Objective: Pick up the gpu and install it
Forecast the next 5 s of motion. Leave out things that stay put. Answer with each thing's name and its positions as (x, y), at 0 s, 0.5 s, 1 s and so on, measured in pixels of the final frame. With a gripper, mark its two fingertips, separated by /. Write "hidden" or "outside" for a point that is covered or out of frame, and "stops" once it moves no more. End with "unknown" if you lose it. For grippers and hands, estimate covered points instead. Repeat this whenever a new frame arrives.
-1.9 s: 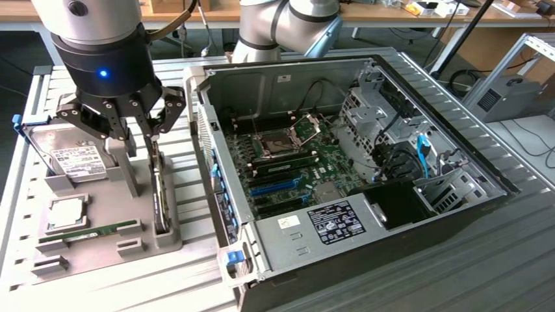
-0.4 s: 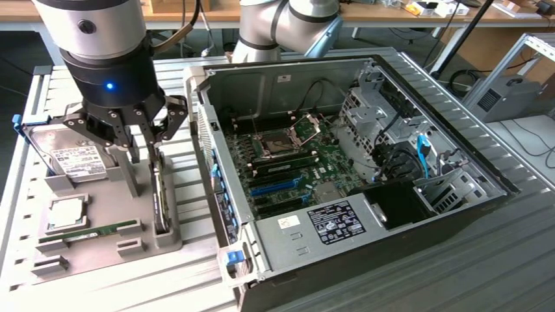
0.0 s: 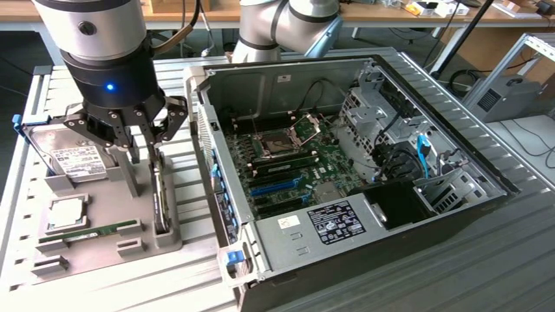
gripper: (153, 154)/(138, 156) (153, 154)/(138, 156) (160, 153)/(131, 157) (161, 154)/(130, 158) (162, 157)/(131, 161) (162, 160)/(132, 164) (163, 164)/(134, 168) (164, 166)/(135, 170) stops

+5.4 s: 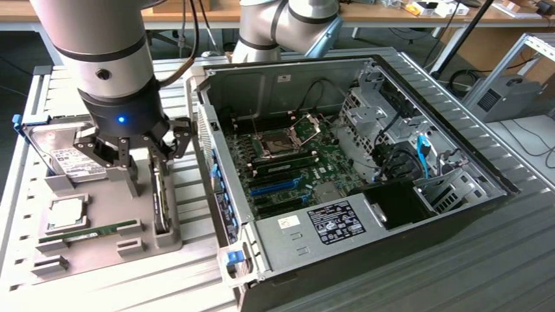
gripper: (165, 170)/(136, 174) (165, 170)/(136, 174) (165, 170)/(137, 174) (165, 171)/(137, 175) (165, 172)/(137, 176) (165, 172)/(137, 176) (165, 172)/(137, 176) (165, 172)/(137, 176) (166, 175)/(138, 179) (167, 178)/(139, 182) (167, 180)/(140, 185)

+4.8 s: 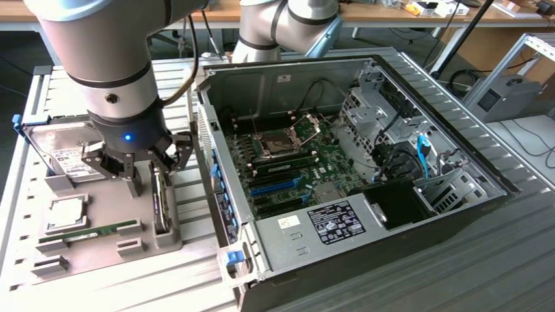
gripper: (167, 179)/(140, 184) (168, 182)/(141, 186) (168, 184)/(142, 188) (168, 184)/(142, 188) (169, 186)/(142, 190) (169, 188)/(143, 192) stops

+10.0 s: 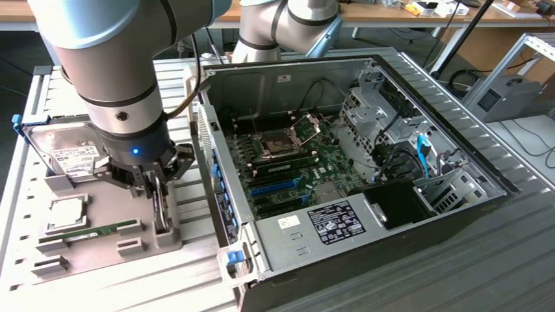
graphics card: (160, 192) (158, 188) (156, 183) (153, 177) (151, 171) (150, 166) (148, 159) (146, 155) (145, 150) (144, 147) (142, 142)
gripper: (163, 189)/(152, 192) (162, 186)/(151, 188) (160, 181)/(149, 183) (158, 173)/(146, 175) (156, 167)/(144, 169) (155, 163)/(142, 165) (153, 156)/(140, 158) (152, 152)/(138, 154) (150, 146)/(136, 148) (149, 142)/(135, 144) (147, 137)/(133, 139)

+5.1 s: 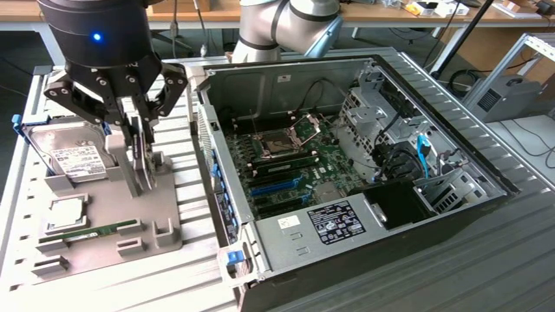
graphics card: (141, 141) (140, 137) (139, 134) (138, 131) (137, 129) (136, 126) (135, 123) stops
gripper: (147, 136)/(133, 138) (146, 130)/(131, 132) (144, 124)/(129, 127) (142, 117)/(126, 119) (140, 110)/(124, 112) (139, 106)/(122, 108) stops

